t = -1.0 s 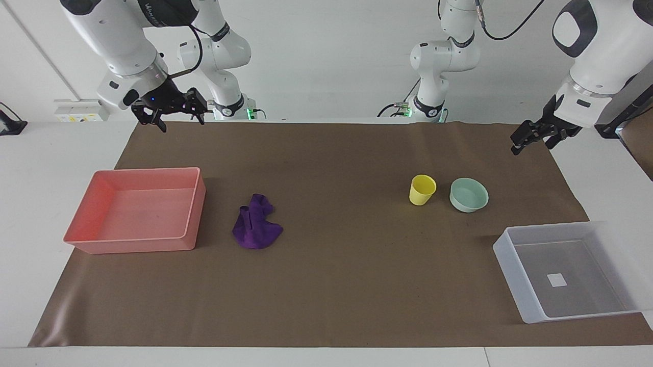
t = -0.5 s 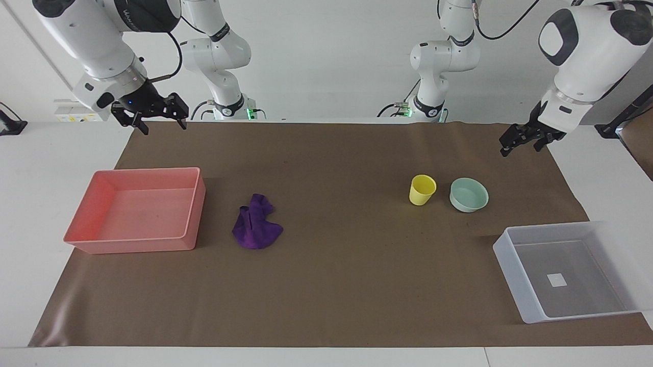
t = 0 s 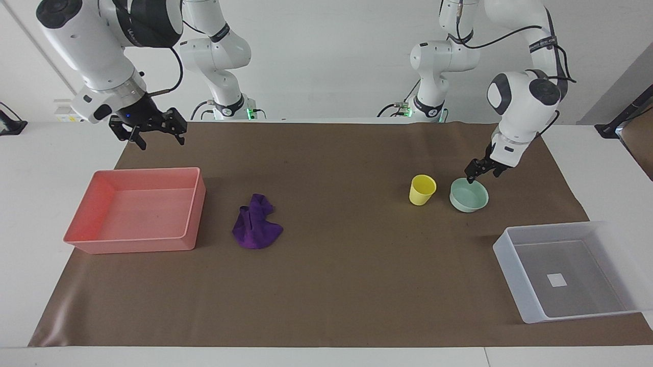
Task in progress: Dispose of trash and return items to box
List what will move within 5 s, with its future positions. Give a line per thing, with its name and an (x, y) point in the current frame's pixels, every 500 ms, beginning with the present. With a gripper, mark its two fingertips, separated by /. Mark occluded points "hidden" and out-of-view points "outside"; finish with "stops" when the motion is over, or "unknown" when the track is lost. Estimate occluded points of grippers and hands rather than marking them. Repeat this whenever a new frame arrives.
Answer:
purple cloth: (256, 223) (256, 223) (256, 223) (256, 223) (256, 223) (257, 223) (241, 218) (188, 202) (147, 195) (153, 203) (157, 209)
mint green bowl: (469, 195) (470, 196) (491, 200) (534, 223) (556, 274) (557, 282) stops
yellow cup: (422, 190) (422, 190) (422, 190) (422, 190) (422, 190) (422, 190) (422, 190) (422, 190) (422, 190) (441, 192) (494, 199)
robot's left gripper: (471, 182)/(494, 176) (469, 204)/(483, 199) (497, 190)/(498, 190) (556, 231)/(557, 231) (563, 273)/(563, 273) (557, 279)/(567, 269) (549, 221)/(575, 209) (444, 187)/(472, 182) (426, 188)/(439, 186) (432, 189)/(433, 188) (490, 184)/(491, 184)
robot's right gripper: (146, 147)/(181, 143) (151, 175)/(186, 171) (174, 202)/(208, 198) (213, 215)/(244, 211) (237, 229)/(263, 225) (251, 227)/(254, 227) (240, 221)/(243, 221) (172, 198)/(175, 198) (131, 194)/(134, 194) (142, 202)/(150, 201) (127, 202)/(157, 199)

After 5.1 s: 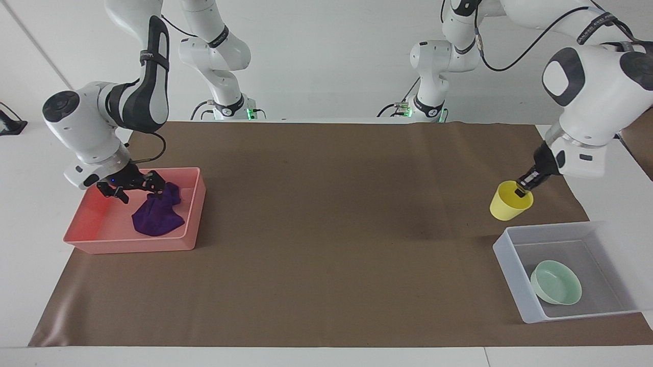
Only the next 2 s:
yellow cup: (510, 201) (569, 256) (557, 274) stops
robot's left gripper: (518, 192)/(519, 192) (583, 248)/(584, 248) (559, 271)/(560, 270) (564, 254)/(581, 241) (521, 170)/(551, 161)
robot's right gripper: (127, 201)/(159, 197) (141, 187)/(174, 182) (148, 157)/(183, 152) (155, 120)/(190, 114) (160, 120)/(195, 113)

